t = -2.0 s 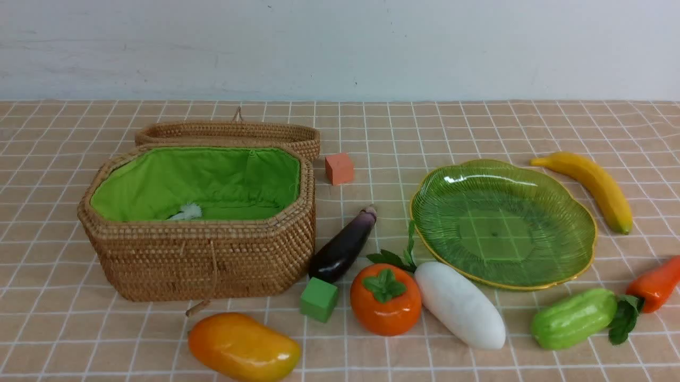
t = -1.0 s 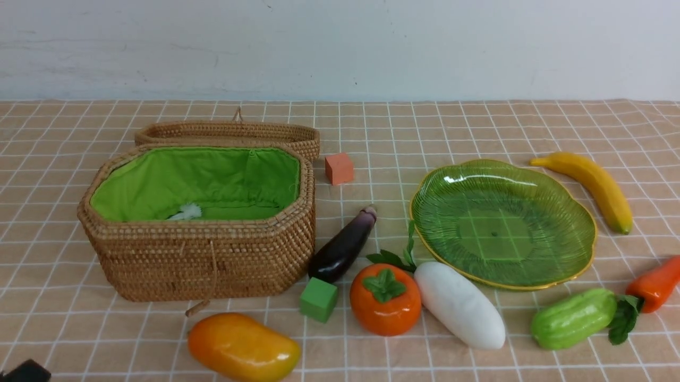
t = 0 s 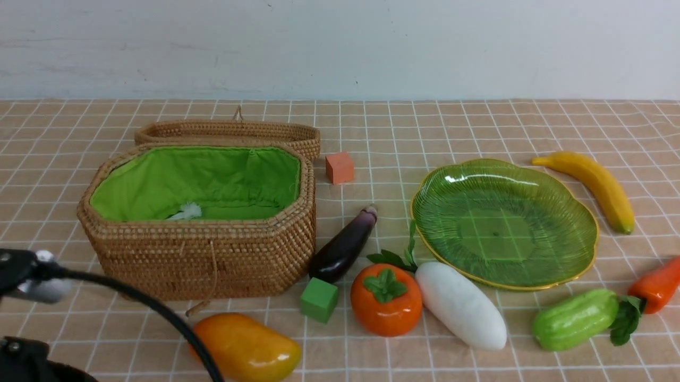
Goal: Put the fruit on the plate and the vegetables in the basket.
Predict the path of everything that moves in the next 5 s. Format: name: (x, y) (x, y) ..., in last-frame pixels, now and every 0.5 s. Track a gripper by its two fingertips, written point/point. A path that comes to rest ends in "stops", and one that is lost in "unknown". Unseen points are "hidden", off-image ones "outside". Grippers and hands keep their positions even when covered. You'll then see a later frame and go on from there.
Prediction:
orange mango: (243, 346) (231, 349) (220, 352) (213, 359) (216, 371) (212, 380) (183, 380) (193, 368) (467, 226) (492, 236) (522, 239)
robot's left gripper: outside outside (270, 334)/outside (252, 360)/outside (264, 350)/outside (245, 341)/outside (212, 380)/outside (234, 350)/outside (495, 195)/(518, 236) (515, 199)/(536, 241) (499, 195)/(528, 221)

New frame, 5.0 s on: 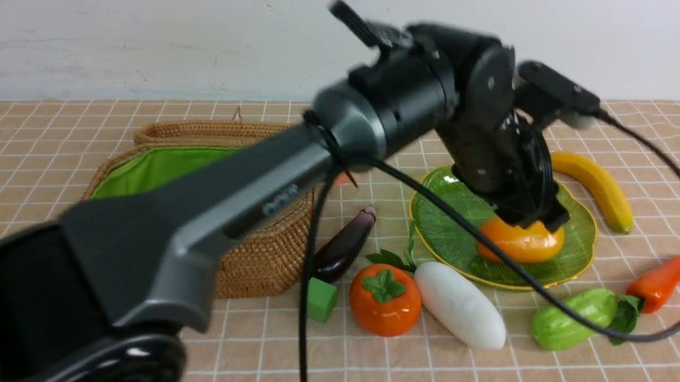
orange mango: (522, 239) (522, 239) (516, 232) (520, 237) (517, 233) (518, 234) (518, 235) (523, 239) (533, 244) (544, 248) (544, 248)
orange persimmon: (386, 299) (386, 299) (386, 299) (386, 299) (386, 291) (388, 281) (440, 232) (468, 213) (473, 227) (483, 239) (483, 239)
robot's left gripper: (499, 195)/(528, 221) (396, 216)/(396, 216) (379, 290)/(409, 325) (398, 277)/(424, 316) (381, 267)/(405, 314) (371, 260)/(392, 298) (417, 191)/(447, 229) (458, 202)/(487, 231) (448, 187)/(487, 222) (357, 232)/(378, 247) (331, 221)/(359, 245)

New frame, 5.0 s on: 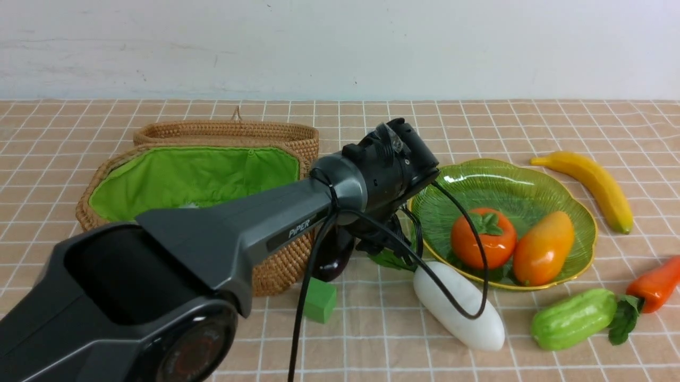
purple eggplant: (339, 245) (341, 247) (375, 194) (172, 160) (183, 184) hidden (218, 222) (218, 222) (218, 222) hidden hidden
white radish with leaves: (454, 302) (454, 302) (454, 302) (454, 302) (454, 302) (454, 302) (451, 302) (445, 301) (411, 248) (262, 192) (217, 189)
robot's left gripper: (331, 221)/(359, 245) (338, 227)/(361, 247) (374, 158)/(401, 188) (188, 145)/(196, 179) (174, 144)/(205, 189) (173, 151)/(173, 151) (125, 332)/(125, 332) (99, 340)/(99, 340) (88, 337)/(88, 337) (57, 302)/(57, 302) (56, 301)/(56, 301)
robot's right gripper: outside outside outside outside outside (580, 305)/(591, 299) (452, 324)/(487, 303) (438, 344)/(473, 319) (405, 297)/(441, 271) (225, 180)/(248, 137) (263, 168)/(301, 128)

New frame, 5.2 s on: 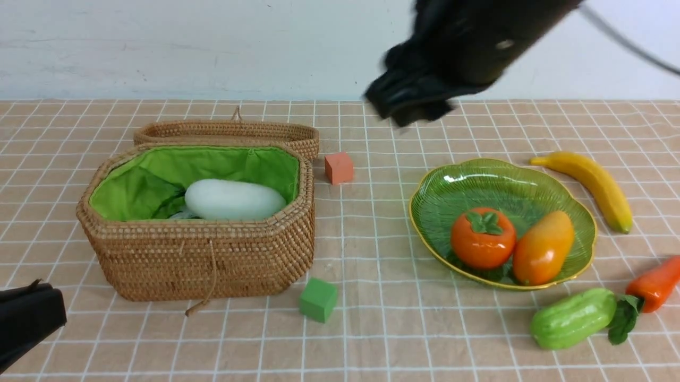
white radish with leaves: (227, 202) (220, 213) (213, 224) (207, 233) (207, 233) (207, 233) (207, 233) hidden hidden hidden hidden
green gourd: (575, 318) (579, 322) (584, 325) (597, 335) (528, 266) (306, 138) (192, 159) (208, 179) (224, 198) (231, 206) (231, 206)
orange carrot with leaves: (654, 289) hidden hidden hidden hidden (654, 289) hidden hidden (654, 289) (641, 259) (619, 210)
robot's left gripper: (57, 302)/(57, 302) (60, 304)/(60, 304) (60, 305)/(60, 305) (60, 306)/(60, 306) (59, 307)/(60, 307) (58, 284)/(58, 284) (52, 294)/(52, 294) (88, 286)/(88, 286) (111, 305)/(111, 305) (115, 313)/(115, 313) (115, 320)/(116, 321)
robot's right gripper: (396, 117)/(424, 100) (597, 320)/(648, 341) (537, 325)/(591, 353) (545, 340)/(587, 359) (592, 333)/(646, 352) (256, 201)/(273, 159) (217, 196)/(246, 152) (537, 5)/outside (671, 279)/outside (620, 278)/(659, 298) (590, 193)/(622, 208)

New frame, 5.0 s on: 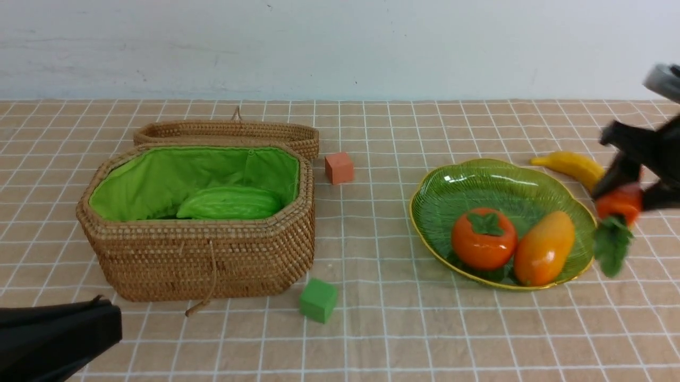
orange carrot with leaves: (619, 210) (386, 125) (214, 143) (201, 197) (199, 208) stops
yellow banana: (594, 184) (594, 184) (594, 184) (594, 184) (594, 184) (596, 184) (601, 178) (561, 180) (509, 183) (504, 205) (496, 206)
robot's left gripper: (115, 320)/(116, 321) (111, 320)/(112, 321) (109, 319)/(109, 319) (111, 312)/(111, 312) (112, 297)/(113, 297) (112, 297)/(113, 298) (117, 302)/(118, 303) (118, 314)/(118, 315) (116, 320)/(117, 321) (45, 338)/(46, 340) outside
robot's right gripper: (590, 193)/(622, 208) (365, 137)/(388, 125) (197, 171)/(205, 136) (306, 132)/(331, 86) (621, 160)/(642, 160) (599, 190)/(631, 190) (600, 205)/(621, 205) (535, 169)/(542, 153) (519, 184)/(533, 156) (607, 124)/(608, 124) outside

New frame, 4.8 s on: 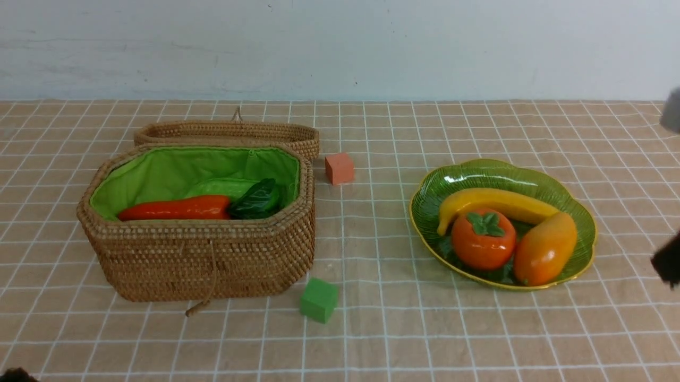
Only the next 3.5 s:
robot's right gripper: (661, 276)/(663, 276) outside outside outside stops

